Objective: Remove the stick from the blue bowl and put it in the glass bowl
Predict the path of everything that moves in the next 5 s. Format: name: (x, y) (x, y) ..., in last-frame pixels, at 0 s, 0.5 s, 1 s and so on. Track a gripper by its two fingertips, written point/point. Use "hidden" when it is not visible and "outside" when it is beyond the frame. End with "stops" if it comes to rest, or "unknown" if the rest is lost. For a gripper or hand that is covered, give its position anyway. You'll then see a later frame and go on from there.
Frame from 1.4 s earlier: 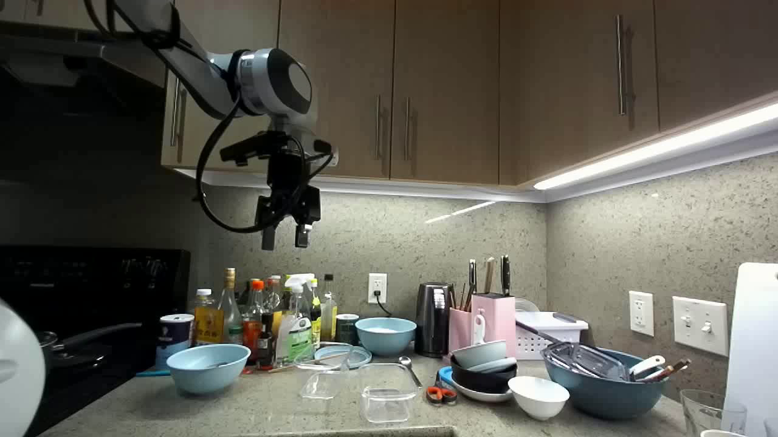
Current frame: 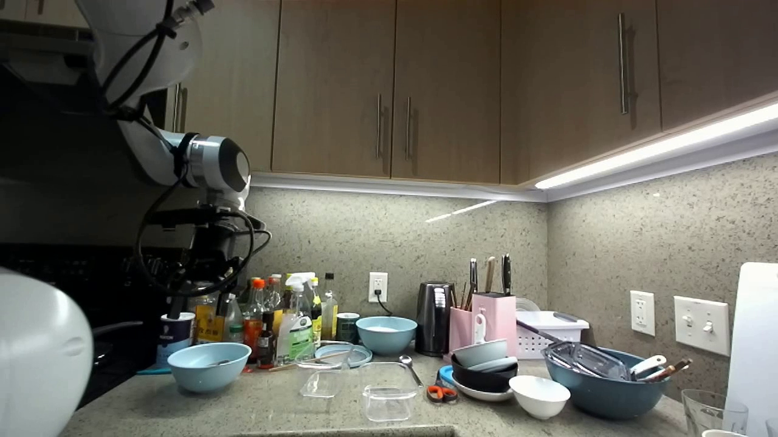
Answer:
gripper: (220, 318)/(176, 321) (223, 318)/(181, 319) (220, 339)/(172, 338) (215, 363)/(163, 362) (220, 363)/(170, 363) (239, 364)/(193, 372) (239, 349)/(197, 361) (251, 365)/(210, 376) (244, 380)/(224, 385) (241, 375)/(226, 379) (248, 362)/(215, 370)

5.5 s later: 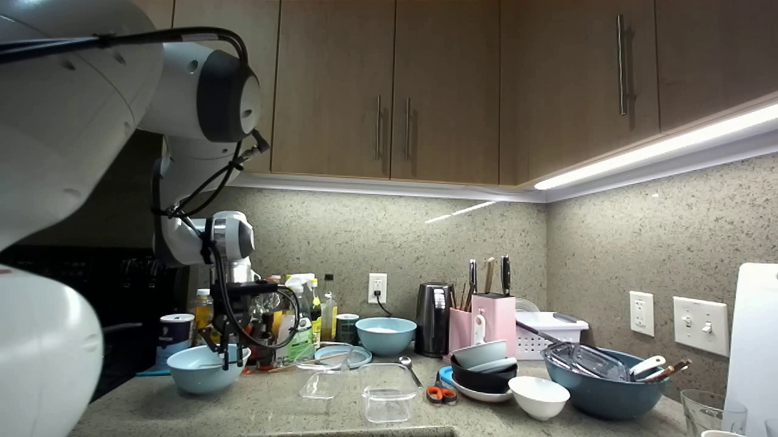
thin stick: (221, 365) (224, 361) (223, 342) (219, 320) (219, 319) (272, 316) (292, 331) (294, 352) (294, 360) (297, 362) (300, 364)
gripper: (240, 367)/(226, 370) (236, 364)/(233, 365) (235, 342)/(232, 343) (221, 321)/(217, 321) (221, 322)/(217, 322) (274, 318)/(271, 318) (296, 332)/(293, 332) (295, 355)/(292, 355) (294, 363)/(291, 364) (296, 370)/(293, 370) (301, 363)/(281, 365)

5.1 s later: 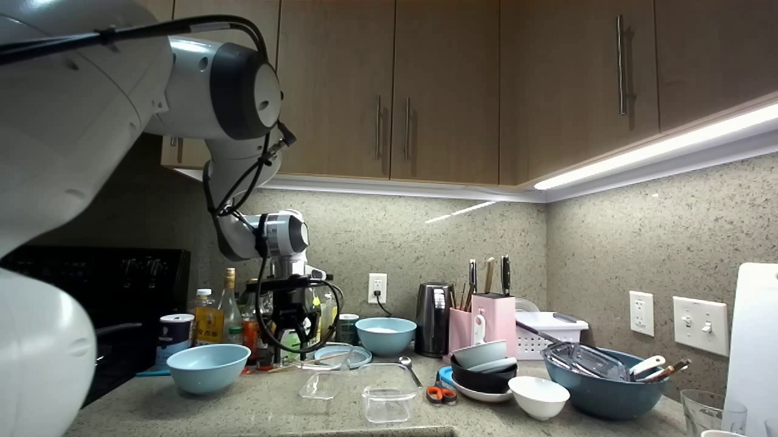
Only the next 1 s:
gripper: (302, 361)/(280, 364) (298, 332)/(262, 338) (295, 328)/(258, 333)

